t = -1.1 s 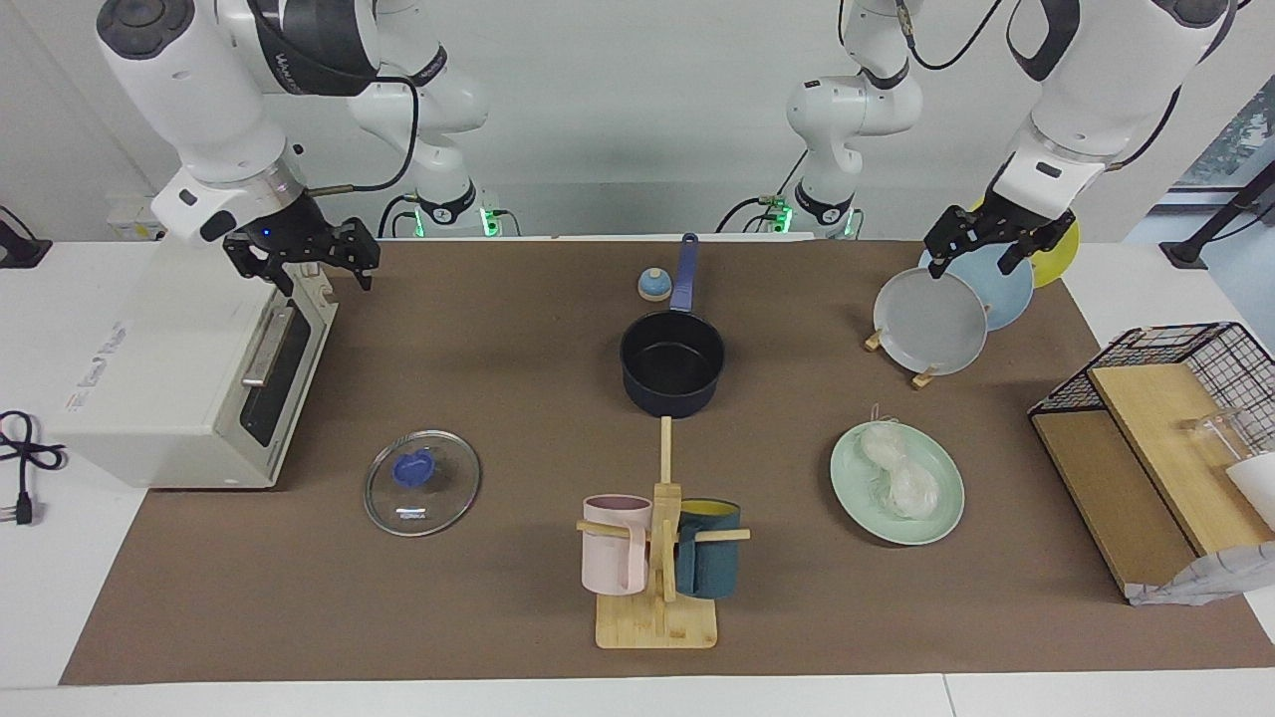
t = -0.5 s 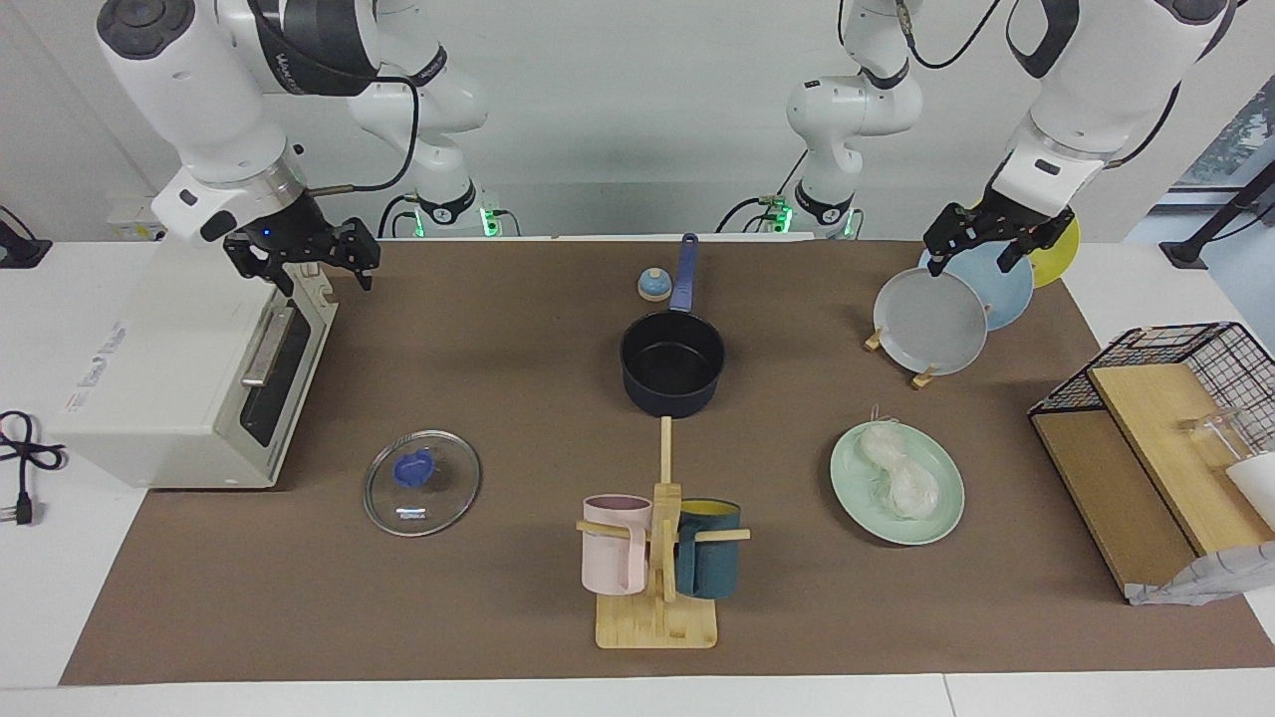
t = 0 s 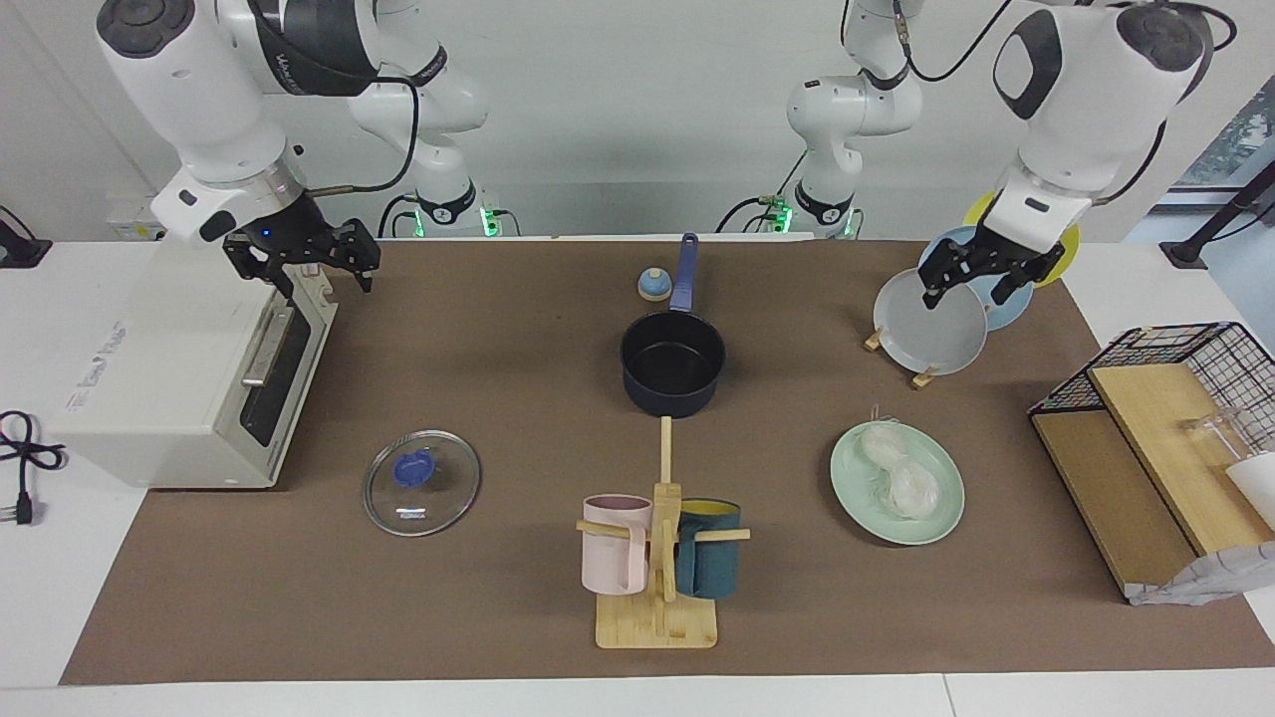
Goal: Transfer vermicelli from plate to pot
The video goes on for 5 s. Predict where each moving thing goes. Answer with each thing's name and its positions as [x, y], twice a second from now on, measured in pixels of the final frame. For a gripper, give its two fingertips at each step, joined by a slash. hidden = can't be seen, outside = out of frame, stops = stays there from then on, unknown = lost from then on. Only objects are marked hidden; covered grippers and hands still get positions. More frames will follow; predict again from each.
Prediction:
white vermicelli bundle: [901, 476] [901, 476] [901, 476] [888, 459] [817, 364] [702, 317] [671, 341] [669, 357] stops
glass lid with blue knob: [422, 482] [422, 482] [422, 482] [422, 482] [422, 482] [422, 482] [424, 482] [427, 480] [437, 468] [496, 430] [588, 382]
robot's left gripper: [934, 302]/[998, 297] [893, 463]/[946, 455] [882, 480]/[925, 473] [900, 481]/[913, 478] [830, 374]/[843, 371] [670, 318]/[683, 315] [672, 354]/[684, 351] [660, 367]/[680, 362] [753, 328]/[810, 319] [832, 307]/[889, 298] [944, 305]/[1007, 297]
robot's right gripper: [291, 294]/[363, 288] [303, 336]/[375, 329] [347, 410]/[415, 403] [372, 458]/[436, 451] [387, 483]/[447, 472] [391, 484]/[449, 470] [397, 485]/[444, 471] [401, 485]/[441, 472] [407, 471]/[448, 458] [483, 420]/[526, 412] [581, 367]/[624, 366]

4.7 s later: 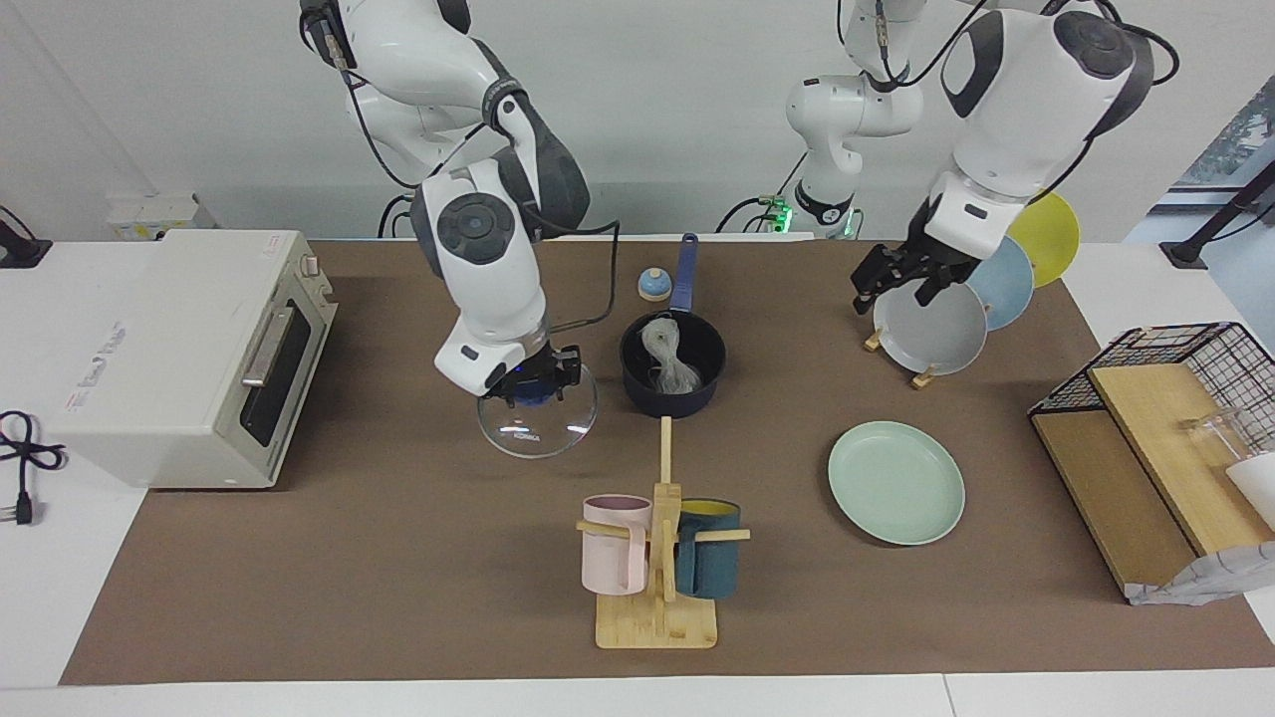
glass lid with blue knob: [536, 408] [621, 366] [657, 345] [674, 350] stops
robot's left gripper: [868, 312]/[925, 303] [955, 295]/[1019, 288] [949, 291]/[1013, 285] [947, 290]/[1011, 284] [944, 290]/[1009, 284] [943, 290]/[1007, 284] [943, 290]/[1007, 284] [943, 290]/[1008, 284] [941, 280]/[1005, 273] stops
robot's right gripper: [520, 399]/[563, 393] [610, 350]/[653, 349] [647, 327]/[688, 328] [657, 340]/[696, 342] [655, 344]/[693, 345] [651, 346]/[701, 347] [620, 354]/[680, 354] [432, 341]/[501, 337] [331, 303]/[400, 306] [297, 308]/[368, 306] [286, 309]/[357, 307]

